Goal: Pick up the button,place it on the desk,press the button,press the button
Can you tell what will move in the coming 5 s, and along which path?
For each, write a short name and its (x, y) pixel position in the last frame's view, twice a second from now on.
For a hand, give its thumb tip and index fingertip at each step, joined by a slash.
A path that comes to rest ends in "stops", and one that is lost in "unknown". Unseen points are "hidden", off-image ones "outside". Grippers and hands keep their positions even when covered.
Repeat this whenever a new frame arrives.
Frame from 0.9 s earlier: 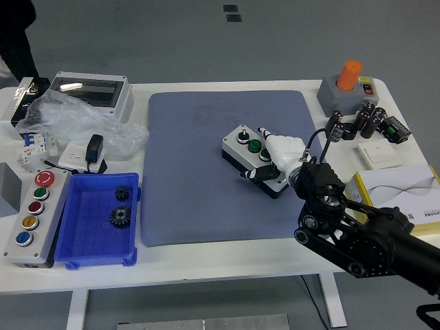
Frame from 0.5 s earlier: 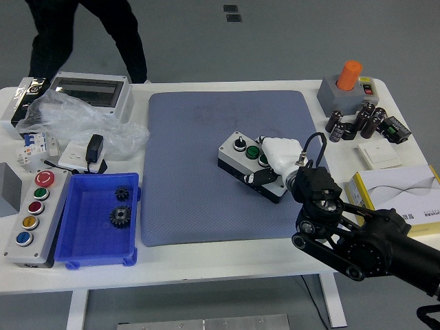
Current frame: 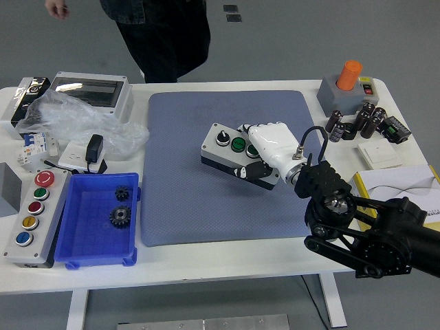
grey four-button control box: (241, 157) (220, 173) (228, 174) (235, 173) (240, 171) stops
white five-fingered robot hand: (236, 173)/(239, 129) (221, 193)/(206, 149) (229, 193)/(213, 151) (235, 190)/(219, 150) (239, 187)/(225, 147) (239, 190)/(225, 151) (236, 187)/(213, 139) (254, 166)/(249, 110) (270, 167)/(269, 121) (274, 167)/(262, 148) (276, 174)/(263, 158)
human hand on the left: (63, 16)/(67, 16) (157, 43)/(152, 46) (162, 50)/(156, 51) (163, 56)/(158, 57) (162, 58)/(157, 58) (164, 58)/(159, 58) (164, 57)/(159, 56) (163, 54)/(159, 53) (163, 52)/(159, 52) (164, 52)/(159, 52) (160, 44)/(155, 42)
human hand on the right: outside (274, 44)/(278, 47) (276, 54)/(280, 57) (278, 60)/(282, 63) (277, 63)/(281, 66) (276, 59)/(280, 63) outside outside outside outside (283, 49)/(289, 52)

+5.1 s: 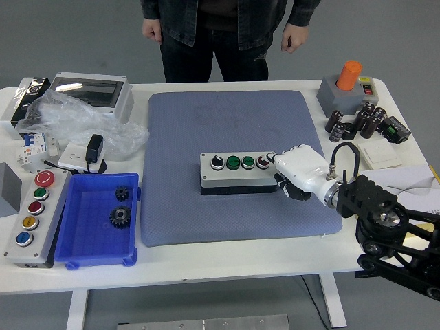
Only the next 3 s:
white five-fingered robot hand: (276, 177)/(263, 159) (277, 158)/(262, 143) (279, 131)/(268, 112) (275, 126)/(282, 93) (304, 107)/(319, 76) (342, 83)/(354, 58) (361, 69)/(373, 44)
human hand on the right: (283, 49)/(289, 52) (148, 47)/(152, 49) outside outside outside outside outside

